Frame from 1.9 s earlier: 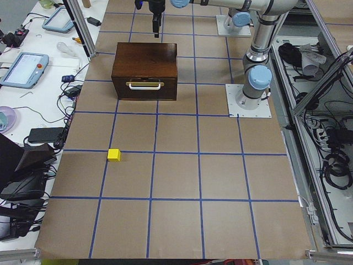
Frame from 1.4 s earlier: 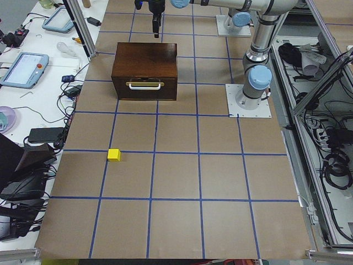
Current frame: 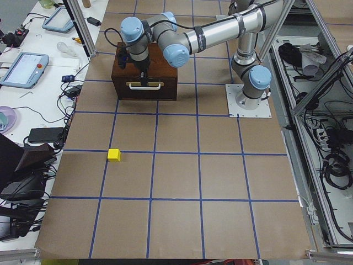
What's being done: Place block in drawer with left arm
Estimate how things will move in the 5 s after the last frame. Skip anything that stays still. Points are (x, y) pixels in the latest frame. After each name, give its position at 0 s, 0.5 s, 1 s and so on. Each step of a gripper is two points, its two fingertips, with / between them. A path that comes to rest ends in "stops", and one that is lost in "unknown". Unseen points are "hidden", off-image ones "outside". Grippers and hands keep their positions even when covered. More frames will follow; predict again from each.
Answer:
wooden drawer with white handle: (145, 76) (145, 76) (145, 76) (145, 76) (145, 76) (145, 76) (145, 78) (145, 80) (145, 82) (145, 84) (145, 87)
robot's left gripper: (146, 89)/(147, 74) (145, 98)/(146, 82) (146, 100)/(146, 85) (147, 101)/(146, 86) (146, 104)/(145, 89) (145, 104)/(145, 89) (144, 105)/(144, 91) (145, 109)/(144, 94) (145, 111)/(145, 96) (145, 114)/(145, 99) (146, 117)/(146, 102)

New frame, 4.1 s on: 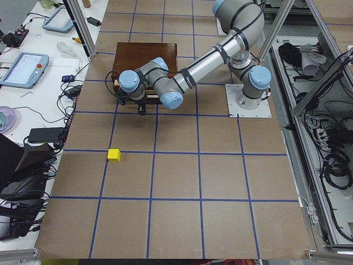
wooden drawer with white handle: (145, 82) (145, 85) (145, 88) (145, 89) stops
robot's left gripper: (145, 112)/(145, 97) (146, 115)/(145, 100) (147, 118)/(146, 102) (147, 119)/(146, 103) (147, 120)/(146, 104) (147, 121)/(146, 106) (147, 121)/(146, 106) (147, 122)/(146, 106) (147, 121)/(146, 105) (145, 117)/(144, 100) (139, 121)/(141, 105)

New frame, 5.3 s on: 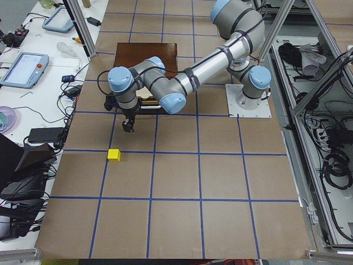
yellow block: (114, 155) (114, 155) (114, 155) (114, 155) (114, 155) (114, 155) (114, 155) (114, 155) (114, 155) (114, 155) (114, 141)
robot's left gripper: (132, 131)/(139, 116) (121, 141)/(135, 129) (115, 147)/(132, 140) (108, 152)/(126, 150) (106, 150)/(123, 150) (107, 153)/(124, 152) (107, 154)/(123, 154) (108, 155)/(124, 154) (110, 156)/(123, 155) (111, 156)/(120, 156) (109, 154)/(119, 153)

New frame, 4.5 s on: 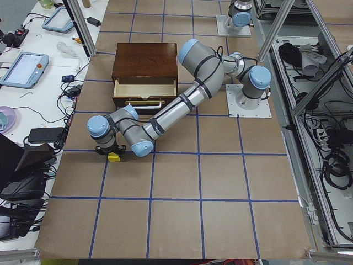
yellow block: (114, 155) (114, 140) (115, 125) (119, 112) (126, 101) (134, 90) (139, 86) (141, 87) (143, 89) stops
robot's left gripper: (111, 156)/(120, 156) (109, 153)/(119, 153) (110, 130)/(120, 130) (115, 96)/(125, 97) (123, 85)/(133, 85) (131, 86)/(140, 86) (137, 88)/(146, 87) (140, 88)/(149, 88) (140, 90)/(149, 89) (138, 91)/(153, 89) (135, 83)/(151, 82)

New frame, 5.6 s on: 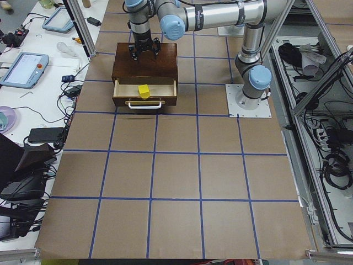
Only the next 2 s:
robot's left gripper: (143, 58)/(158, 53) (154, 49)/(164, 40) (157, 42)/(162, 31) (158, 39)/(162, 28) (159, 39)/(162, 28)

